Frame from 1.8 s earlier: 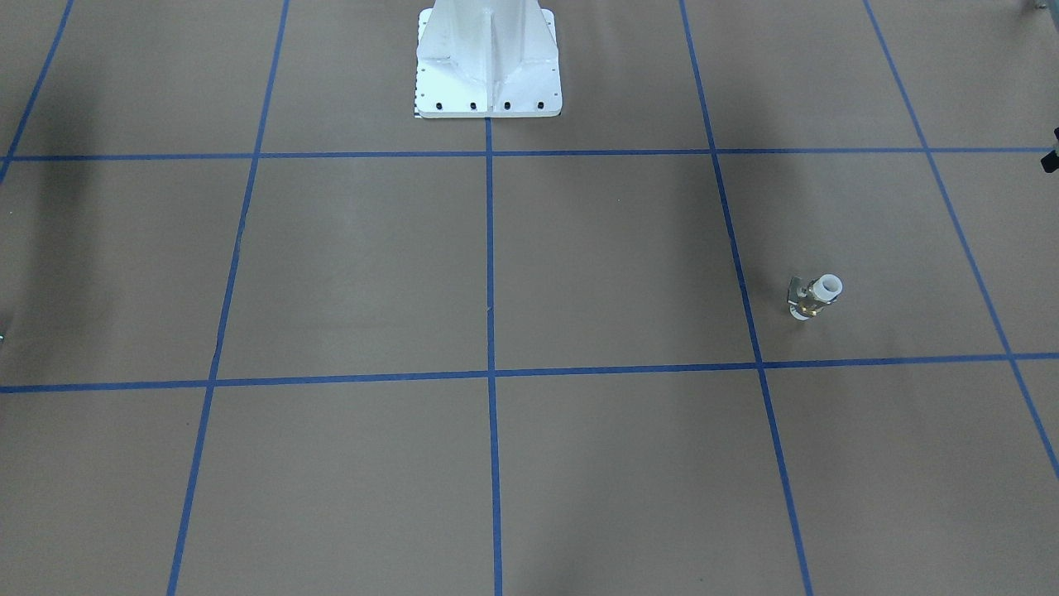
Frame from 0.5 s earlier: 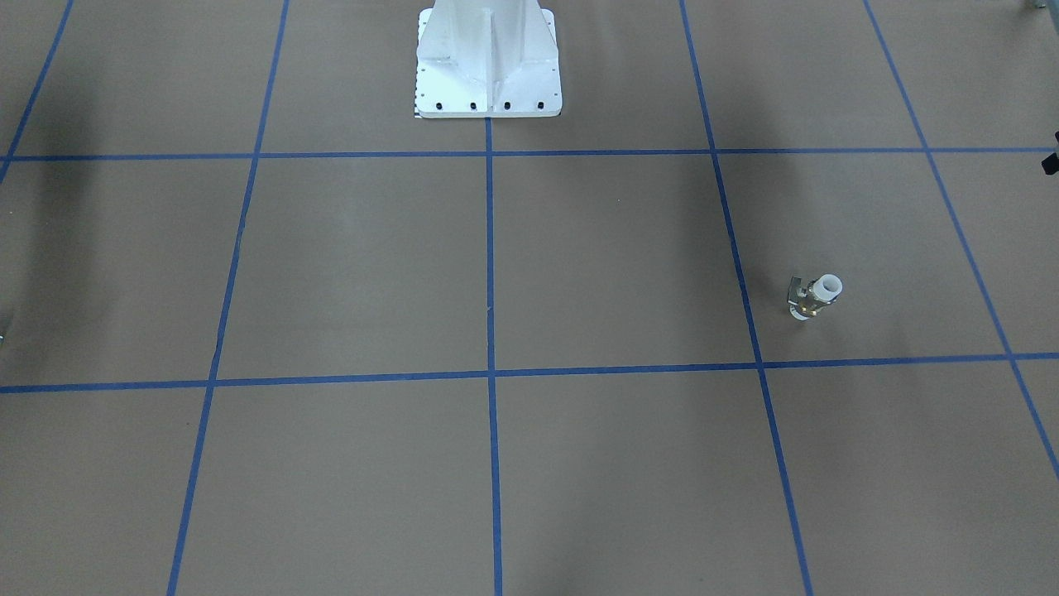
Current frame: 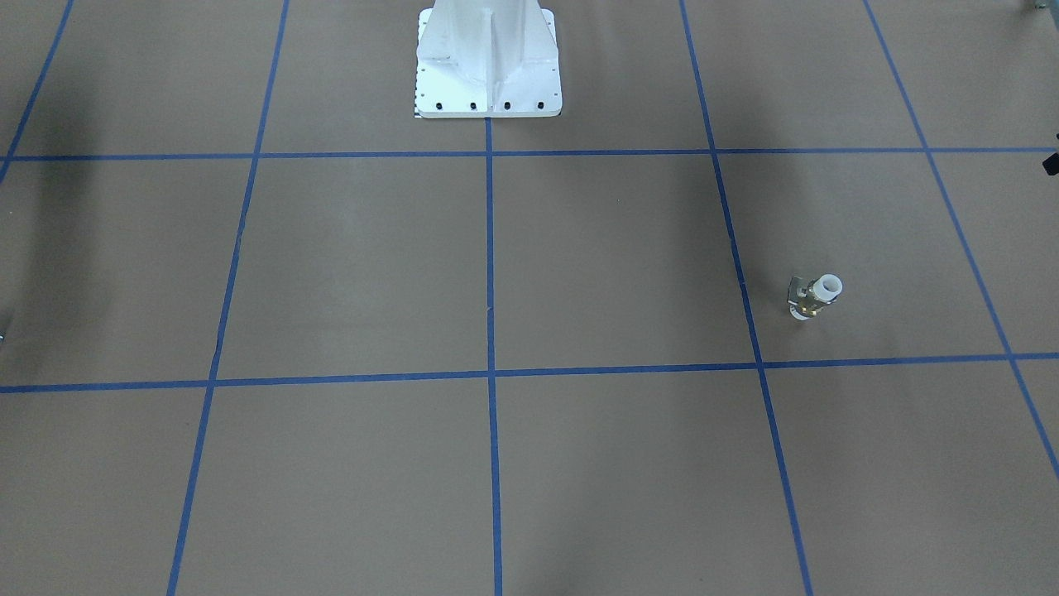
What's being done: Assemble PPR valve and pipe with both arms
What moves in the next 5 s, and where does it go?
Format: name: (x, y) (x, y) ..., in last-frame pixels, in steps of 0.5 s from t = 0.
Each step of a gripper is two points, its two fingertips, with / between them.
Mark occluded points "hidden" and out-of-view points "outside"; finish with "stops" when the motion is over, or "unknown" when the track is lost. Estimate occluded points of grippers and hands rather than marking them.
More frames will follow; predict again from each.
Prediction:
robot's left gripper: outside/(1054, 171) outside/(1050, 169) outside/(1046, 167) outside/(1046, 166) outside/(1046, 163) outside/(1041, 160) (1024, 193)/(959, 179) (924, 224)/(861, 212) (871, 267)/(809, 254) (866, 287)/(805, 275) (867, 293)/(808, 281)

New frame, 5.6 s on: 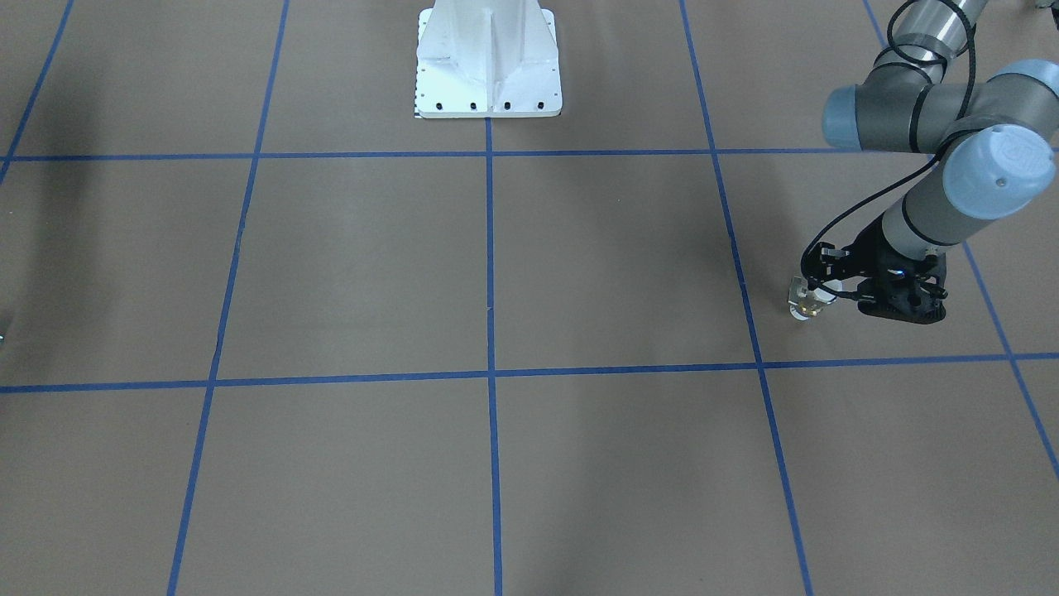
white and brass PPR valve: (812, 296) (812, 295) (801, 295) (704, 298) (615, 300) (560, 302) (505, 304) (489, 303) stops
robot's left gripper: (859, 293)/(813, 284) (852, 294)/(812, 287) (835, 290)/(812, 286) (777, 289)/(753, 285) (628, 293)/(603, 290) (531, 303)/(506, 302) (511, 299)/(486, 298) (508, 295)/(483, 294) stops

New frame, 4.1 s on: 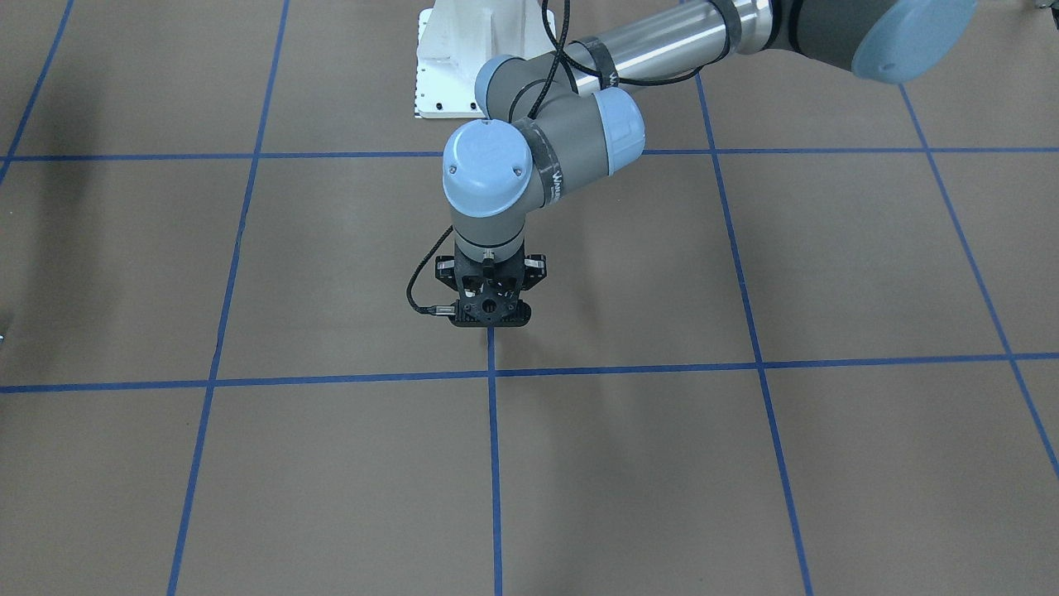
robot's left gripper: (506, 292)/(483, 292) (505, 290)/(481, 290) (504, 288)/(478, 288) (518, 283)/(457, 282) (558, 269)/(495, 265) (664, 245)/(602, 234) (714, 241)/(650, 229) stops

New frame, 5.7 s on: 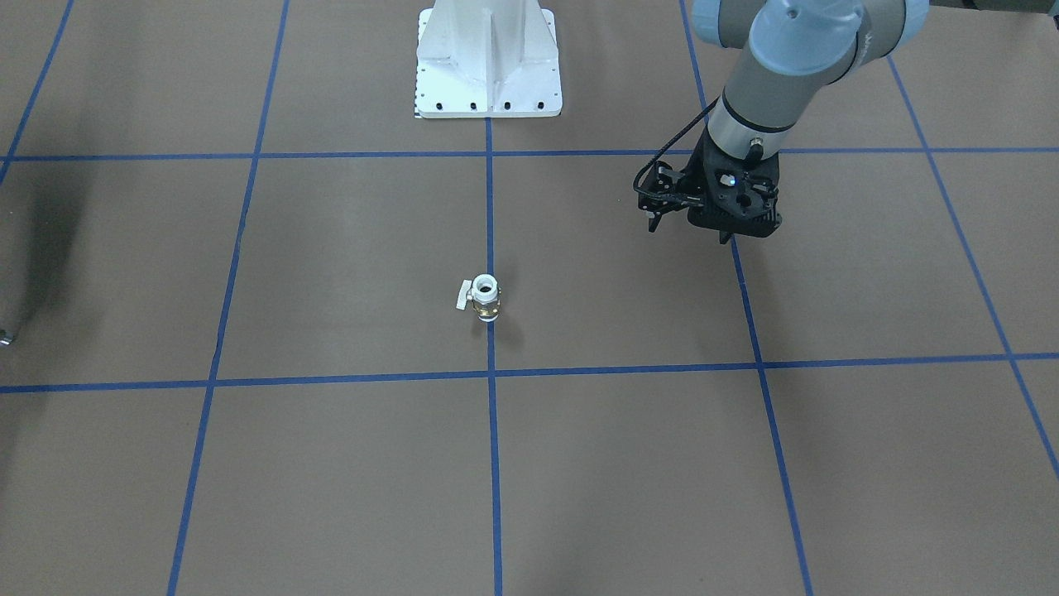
small chrome pipe fitting: (2, 338) (118, 330) (235, 323) (324, 305) (392, 280) (461, 254) (473, 259) (475, 271) (476, 273) hidden hidden
robot's left gripper: (719, 239)/(654, 227) (736, 243)/(670, 232) (783, 250)/(716, 237) (837, 256)/(768, 240) (859, 257)/(790, 241) stops
robot's right gripper: outside (33, 357)/(13, 351) (209, 341)/(189, 335) (378, 287)/(359, 280) (459, 247)/(438, 244) (480, 240)/(458, 239) (492, 257)/(471, 256) (489, 266)/(467, 265) (495, 270)/(473, 270) stops

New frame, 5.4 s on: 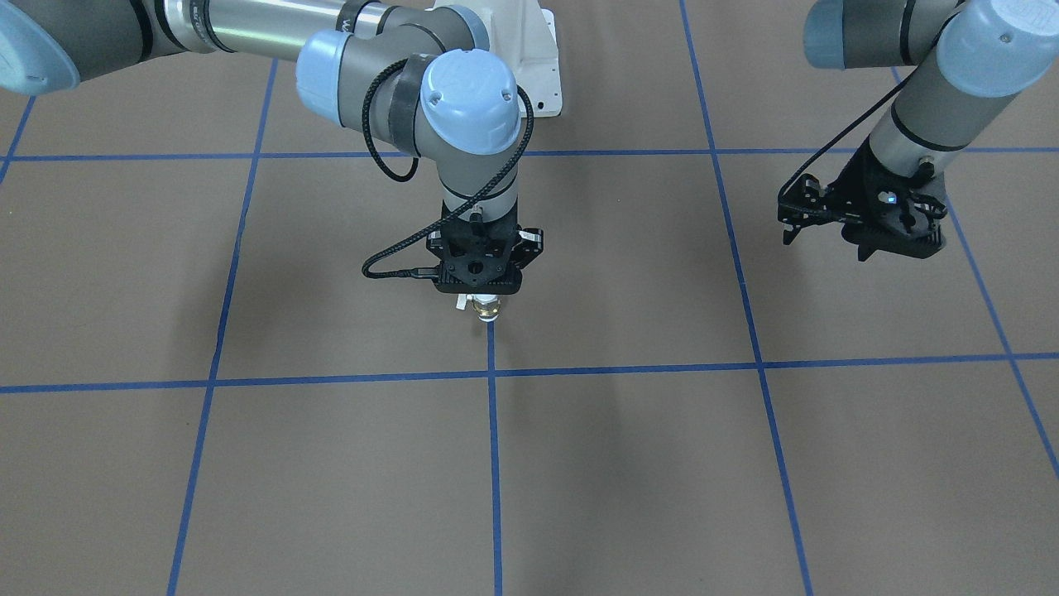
robot's right gripper: (498, 282)/(477, 282) (497, 281)/(476, 281) (496, 278)/(474, 278) (491, 280)/(470, 279) (492, 279)/(471, 279) (494, 278)/(473, 277) (492, 280)/(471, 280) (492, 282)/(471, 281) (491, 283)/(470, 282) (505, 283)/(456, 280) (505, 274)/(438, 271)

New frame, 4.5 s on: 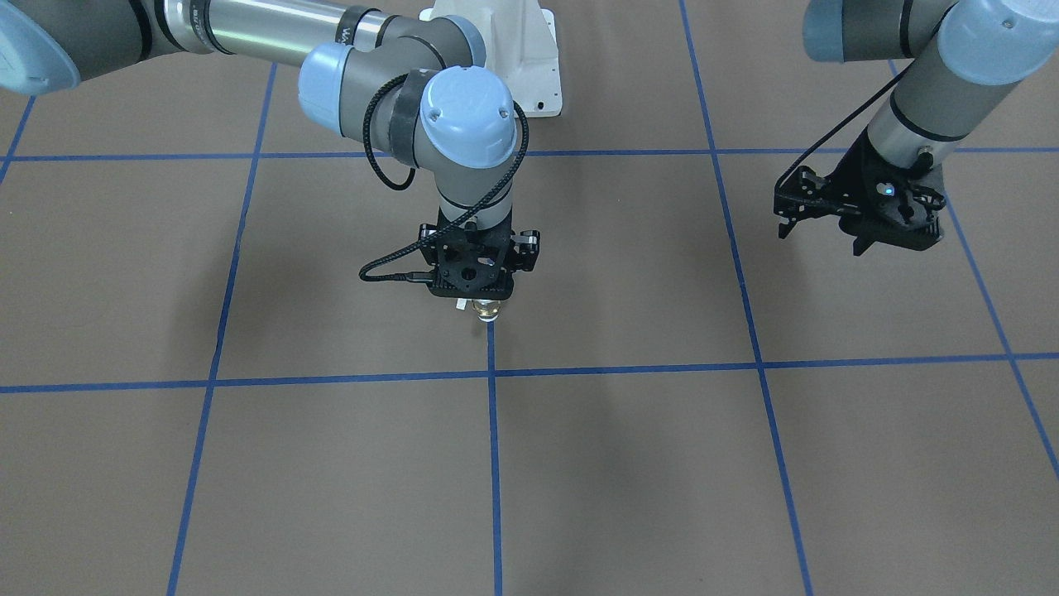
robot's left gripper: (853, 250)/(784, 234) (852, 243)/(783, 226) (891, 224)/(821, 206) (982, 233)/(910, 210) outside/(998, 226) outside/(1032, 221) outside/(1048, 215) outside/(1057, 210) outside/(1055, 200) outside outside
robot's right gripper: (504, 283)/(457, 280) (506, 274)/(440, 272) (354, 249)/(285, 250) (123, 251)/(44, 259) outside outside outside stops

